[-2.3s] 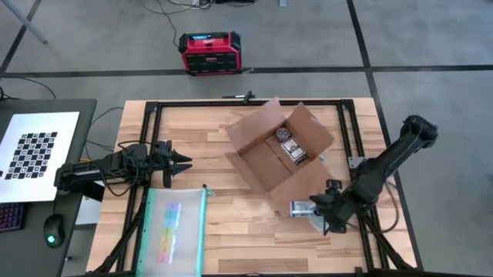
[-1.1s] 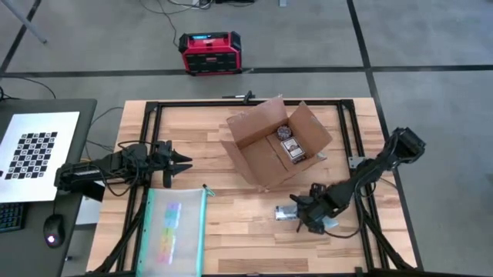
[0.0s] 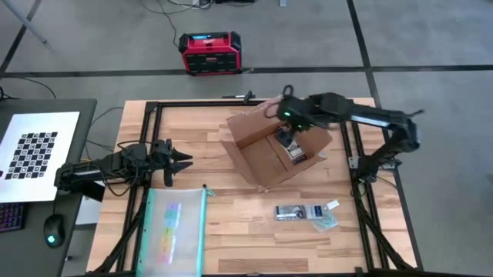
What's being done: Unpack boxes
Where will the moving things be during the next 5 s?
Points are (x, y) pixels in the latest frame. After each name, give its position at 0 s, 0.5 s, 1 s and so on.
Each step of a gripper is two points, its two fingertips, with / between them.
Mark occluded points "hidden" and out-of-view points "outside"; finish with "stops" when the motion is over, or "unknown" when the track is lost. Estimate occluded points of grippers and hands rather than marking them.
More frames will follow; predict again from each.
deck of playing cards: (293, 150) (293, 150) (293, 150) (294, 152) (280, 158) (280, 158) (277, 159) (276, 160) (275, 159) (265, 157) (263, 159)
round patterned tape roll: (283, 133) hidden hidden hidden hidden hidden hidden hidden hidden hidden (274, 138)
robot's right gripper: (279, 135)/(290, 120) (284, 149)/(286, 131) (292, 157)/(293, 140) (285, 164)/(287, 147) (272, 163)/(277, 146) (278, 164)/(285, 150) (273, 165)/(281, 151) (272, 169)/(280, 156) (273, 167)/(280, 157) (275, 148)/(276, 146) (272, 146)/(273, 144)

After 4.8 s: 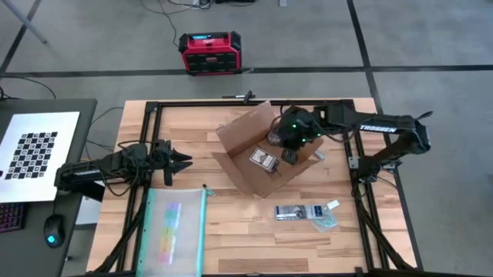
deck of playing cards: (263, 159) (263, 159) (263, 159) (263, 159) (263, 159) (263, 159) (263, 159) (264, 159) (265, 157) (271, 151) (298, 160)
robot's right gripper: (280, 146)/(280, 145) (263, 154)/(266, 146) (252, 147)/(258, 136) (248, 146)/(254, 135) (255, 150)/(264, 135) (257, 156)/(265, 141) (258, 164)/(265, 150) (258, 167)/(264, 153) (261, 168)/(266, 156) (263, 155)/(269, 142) (292, 156)/(296, 141)

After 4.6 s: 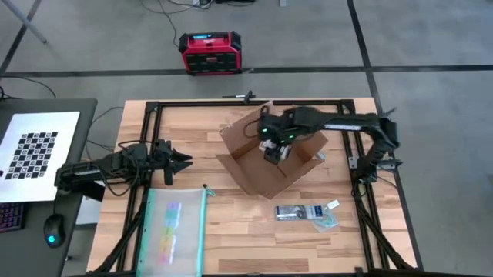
open cardboard box: (271, 152) (271, 152) (271, 152) (271, 152) (271, 152) (271, 152) (273, 152) (277, 151) (280, 151) (282, 154) (283, 155)
deck of playing cards: (274, 148) (304, 163) (323, 188) (320, 194) (314, 190) stops
small white charger: (332, 205) (332, 205) hidden (332, 205) (341, 208) stops
robot's right gripper: (269, 153)/(274, 140) (300, 161)/(304, 146) (322, 196)/(326, 182) (313, 199)/(319, 186) (308, 205)/(314, 191) (274, 161)/(280, 146) (273, 150)/(277, 136) (275, 142)/(281, 129) (276, 153)/(281, 141) (283, 156)/(287, 143) (277, 151)/(282, 138)

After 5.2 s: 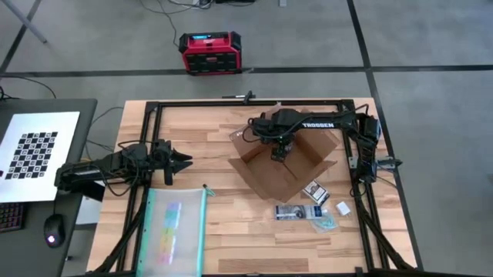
open cardboard box: (283, 155) (283, 156) (283, 157) (283, 158) (283, 158) (283, 158) (283, 158) (283, 158) (285, 159) (289, 164) (283, 159)
round patterned tape roll: hidden hidden hidden hidden (320, 169) (329, 207) (330, 211) (333, 213) (337, 214) stops
small white charger: (343, 209) (343, 209) (343, 209) (343, 209) (343, 209) hidden hidden (343, 192) hidden (343, 192) (343, 192)
robot's right gripper: (280, 151)/(284, 138) (283, 154)/(287, 141) (284, 157)/(288, 145) (284, 150)/(289, 138) (320, 178)/(324, 164) (328, 217)/(334, 204) (333, 220)/(343, 206) (324, 218)/(331, 200) (295, 184)/(303, 167) (291, 201)/(300, 185) (281, 197)/(291, 183)

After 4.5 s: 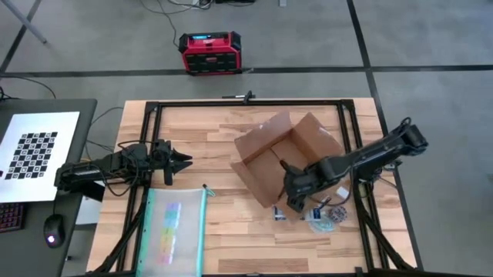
open cardboard box: (289, 164) (283, 159) (278, 155) (275, 153) (277, 155) stops
robot's left gripper: (192, 159)/(193, 163) (192, 159)/(193, 163) (192, 159)/(193, 163) (192, 159)/(193, 163) (193, 159)/(192, 163) (201, 183)/(200, 188) (203, 202)/(206, 206) (203, 196)/(207, 201) (200, 196)/(206, 202) (197, 197)/(201, 201) (200, 203)/(200, 203)
robot's right gripper: (291, 201)/(300, 185) (281, 197)/(291, 183) (262, 171)/(270, 157) (261, 170)/(266, 155) (263, 176)/(268, 160) (281, 193)/(282, 175) (289, 198)/(288, 179) stops

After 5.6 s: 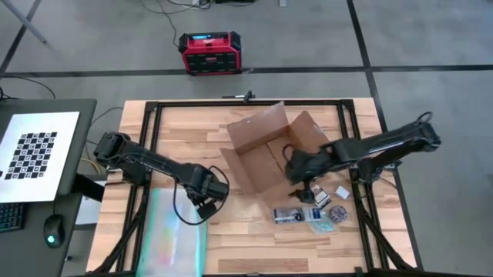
open cardboard box: (277, 156) (276, 156) (275, 155) (275, 154) (275, 153) (275, 150) (273, 145) stops
silver and blue blister package: (297, 215) (297, 215) (297, 215) (296, 215) (282, 215) (255, 222) (234, 229) (230, 227) (231, 249) stops
translucent zipper pouch with teal edges: (175, 233) (176, 232) (177, 231) (178, 231) (180, 231) (183, 229) stops
robot's left gripper: (197, 199)/(197, 199) (201, 198)/(201, 198) (201, 198)/(201, 198) (203, 200)/(203, 200) (203, 200)/(203, 200) (212, 201)/(212, 201) (215, 200)/(215, 200) (215, 201)/(215, 201) (216, 201)/(216, 201) (219, 202)/(219, 202) (212, 194)/(213, 200)
robot's right gripper: (289, 195)/(287, 176) (325, 216)/(321, 197) (310, 225)/(308, 205) (298, 225)/(297, 206) (284, 221)/(285, 210) (247, 226)/(249, 216) (229, 235)/(231, 225) (224, 232)/(225, 219) (240, 230)/(241, 215) (254, 239)/(255, 224) (260, 235)/(258, 219)

